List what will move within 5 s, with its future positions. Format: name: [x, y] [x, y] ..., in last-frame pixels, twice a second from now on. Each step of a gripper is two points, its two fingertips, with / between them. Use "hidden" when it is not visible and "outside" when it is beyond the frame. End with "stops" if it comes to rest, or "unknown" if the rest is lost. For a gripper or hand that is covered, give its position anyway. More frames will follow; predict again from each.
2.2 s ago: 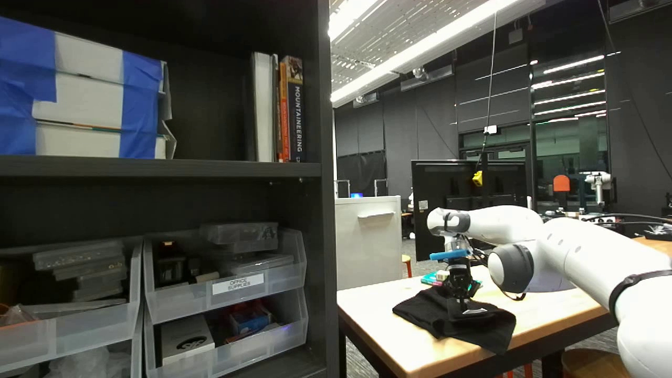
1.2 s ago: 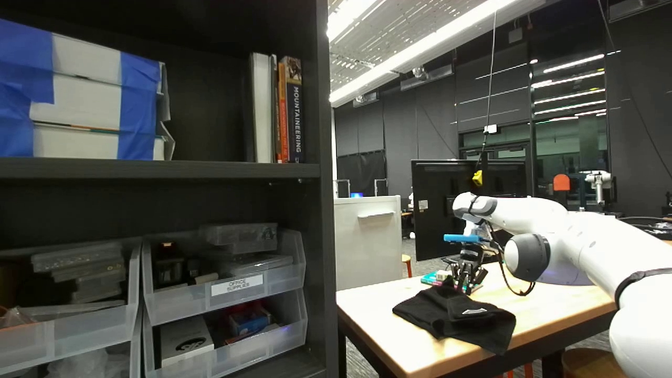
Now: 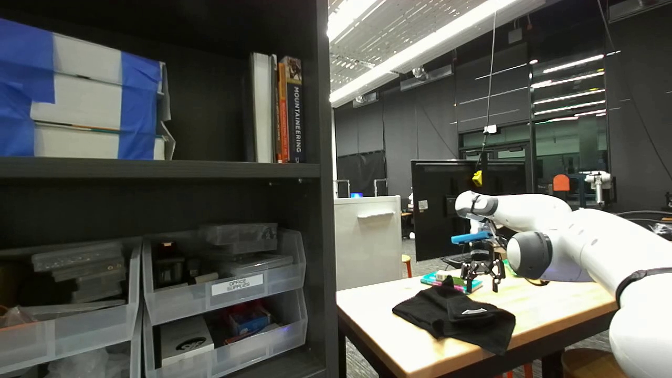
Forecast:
gripper: [494, 292]/[470, 292] [495, 298]/[470, 300] [487, 305]/[462, 305] [488, 305]/[464, 303] [487, 308]/[464, 307] [483, 315]/[462, 314] [478, 316]/[464, 315] [467, 314]/[465, 314] [461, 298]/[461, 298] [455, 285]/[455, 285] [457, 283]/[457, 283]

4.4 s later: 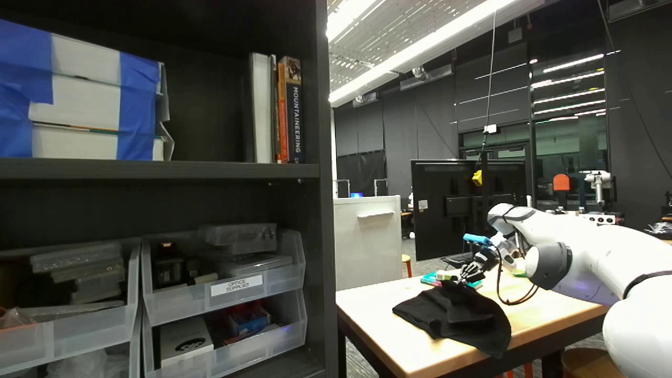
black cloth: [457, 316] [456, 312] [455, 307] [455, 303] [463, 301] stops
gripper: [457, 287]/[456, 287] [455, 283]/[455, 283] [467, 276]/[467, 276] [473, 269]/[473, 269] [481, 269]/[481, 269] [484, 278]/[484, 274] [489, 281]/[489, 276] stops

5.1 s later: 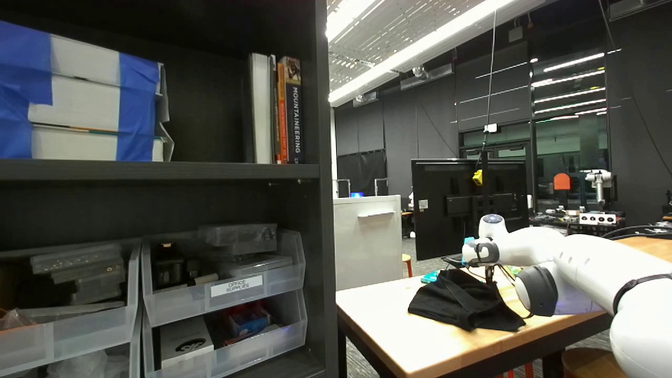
gripper: [489, 283]/[490, 274] [490, 284]/[491, 269] [486, 277]/[489, 262] [489, 275]/[492, 260] [495, 276]/[497, 262] [496, 273]/[498, 261] [494, 273]/[494, 262] [496, 274]/[495, 263] [498, 269]/[498, 257] [496, 262]/[497, 249] [492, 263]/[493, 250]

